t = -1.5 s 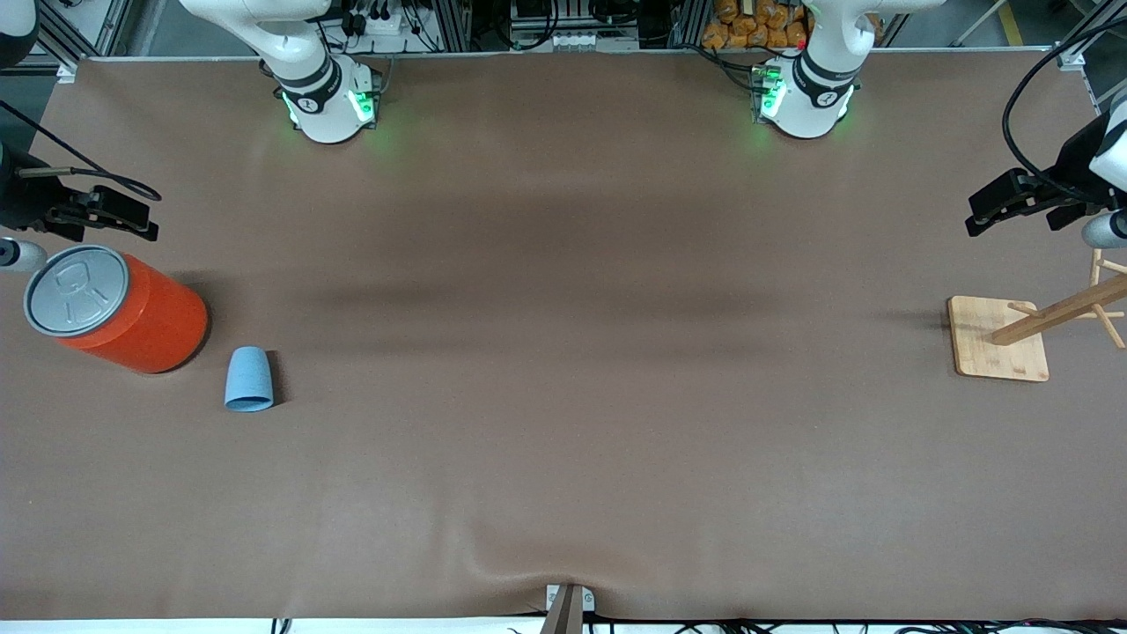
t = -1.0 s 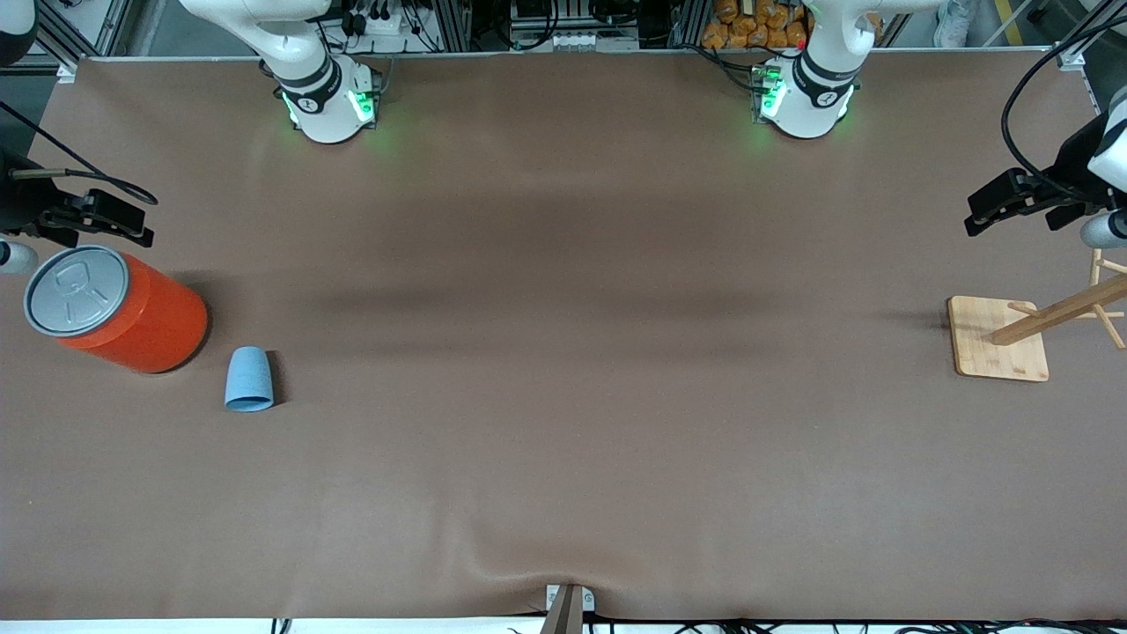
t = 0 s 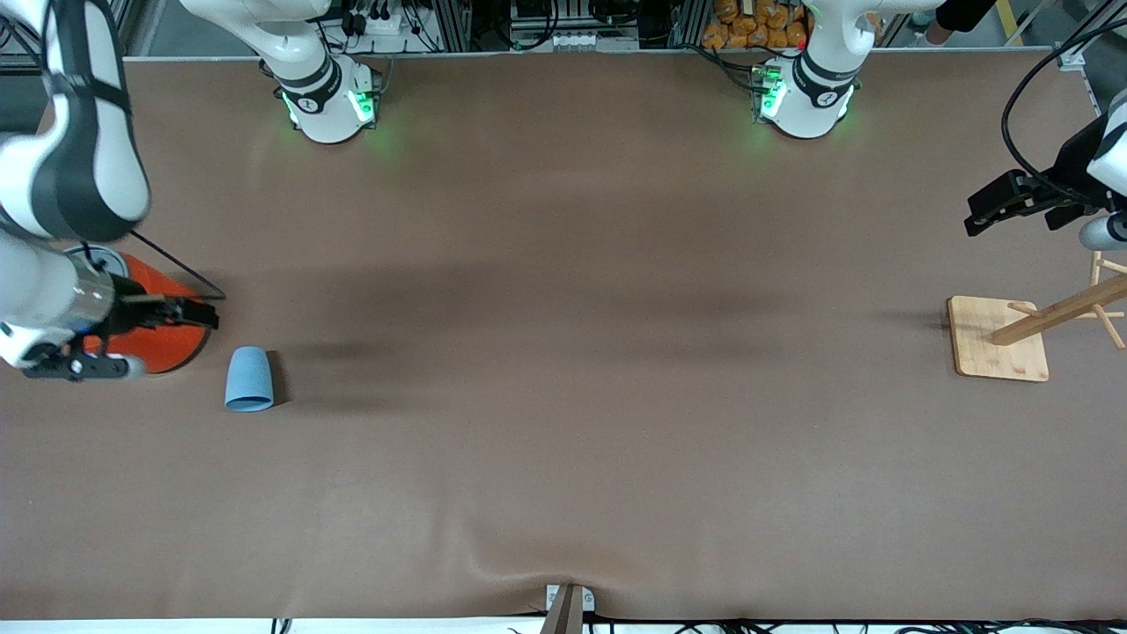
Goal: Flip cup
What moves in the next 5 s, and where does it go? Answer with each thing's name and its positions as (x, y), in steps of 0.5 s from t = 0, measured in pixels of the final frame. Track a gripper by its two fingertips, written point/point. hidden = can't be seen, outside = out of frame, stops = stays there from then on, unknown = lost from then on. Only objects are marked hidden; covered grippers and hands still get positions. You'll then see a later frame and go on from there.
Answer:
light blue cup: (250, 379) (250, 379) (250, 379) (249, 371) (253, 369) (255, 369) (292, 377) (402, 376) (541, 366) (564, 360) (565, 366)
robot's right gripper: (154, 321)/(212, 321) (184, 378)/(236, 369) (203, 395)/(251, 383) (215, 387)/(261, 375) (232, 379)/(275, 368) (238, 372)/(273, 359) (257, 391)/(284, 359) (411, 396)/(422, 355) (527, 393)/(528, 355) (568, 376)/(566, 342) (567, 385)/(567, 343)

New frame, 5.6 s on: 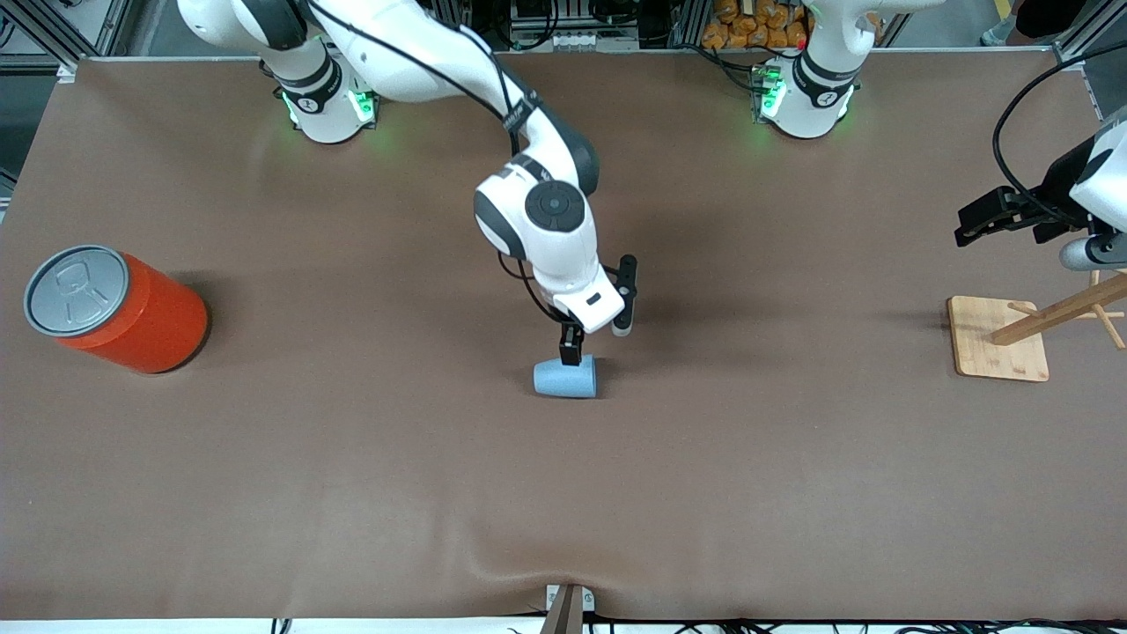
robot's left gripper: (960, 240)/(1032, 237) (901, 242)/(957, 248) (828, 328)/(865, 327) (739, 357)/(768, 359) (669, 368)/(693, 374) (622, 371)/(640, 377) (602, 370)/(620, 375) (593, 381)/(612, 385) (582, 379)/(601, 384) (568, 380)/(586, 383) (572, 383)/(576, 385)
robot's right gripper: (575, 359)/(581, 313) (502, 356)/(539, 315) (409, 340)/(469, 322) (298, 326)/(362, 326) (126, 299)/(190, 301) (65, 255)/(133, 252) (51, 230)/(120, 228) (43, 214)/(113, 215) (34, 208)/(106, 211) stops

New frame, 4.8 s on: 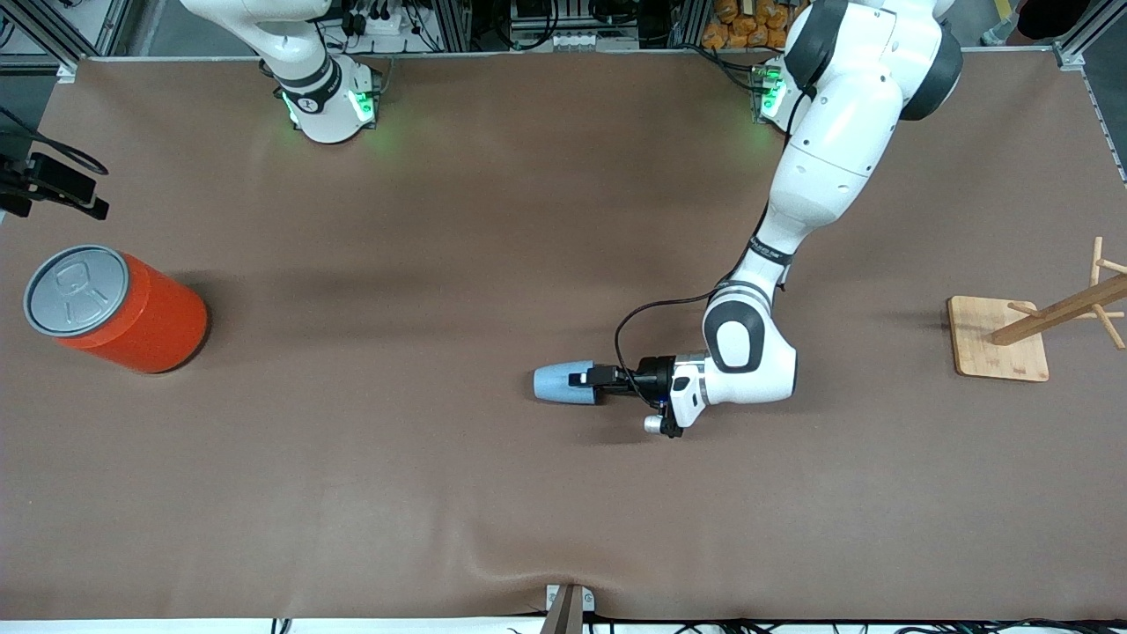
light blue cup: (565, 382) (567, 389) (567, 394) (656, 378) (744, 362) (800, 349) (815, 340) stops
robot's left gripper: (568, 380)/(579, 384) (570, 385)/(572, 386) (571, 394)/(572, 394) (612, 374)/(615, 374) (724, 345)/(727, 345) (790, 344)/(793, 344) (805, 336)/(808, 336) (804, 342)/(811, 342) (790, 345)/(833, 342) (829, 335)/(887, 329) (907, 322)/(975, 311)

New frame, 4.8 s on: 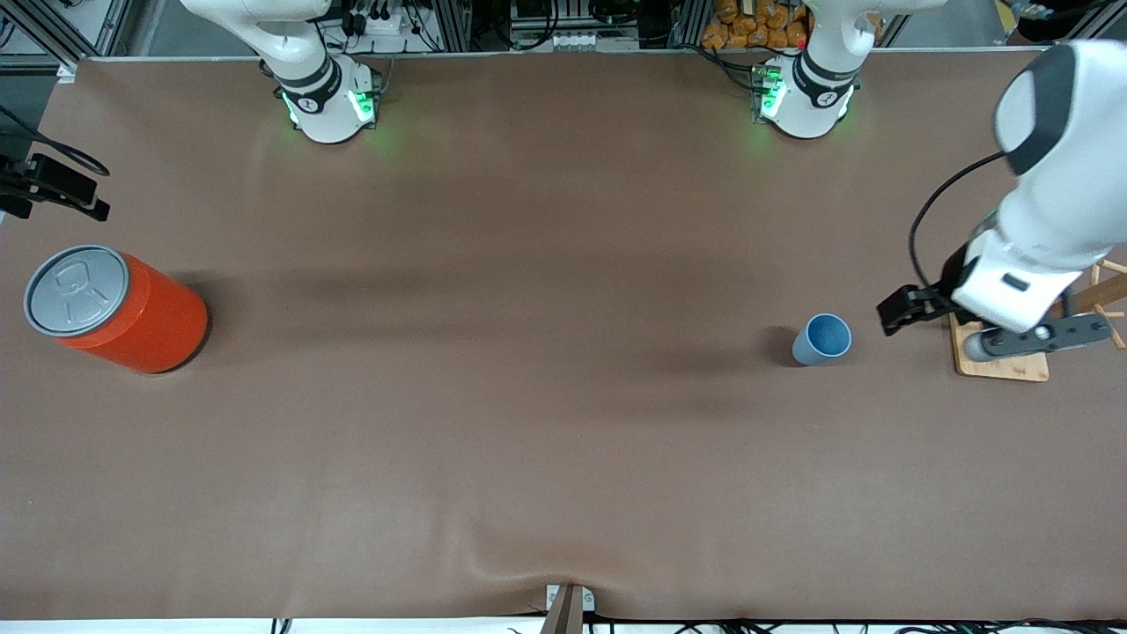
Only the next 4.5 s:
robot's left gripper: (885, 330)/(951, 320) (965, 292)/(1038, 281) (944, 243)/(1009, 233) (957, 248)/(1025, 238) (959, 249)/(1026, 239) (997, 224)/(1069, 218) (1002, 200)/(1075, 194) (996, 200)/(1070, 195) (985, 198)/(1059, 194) (982, 198)/(1055, 194)

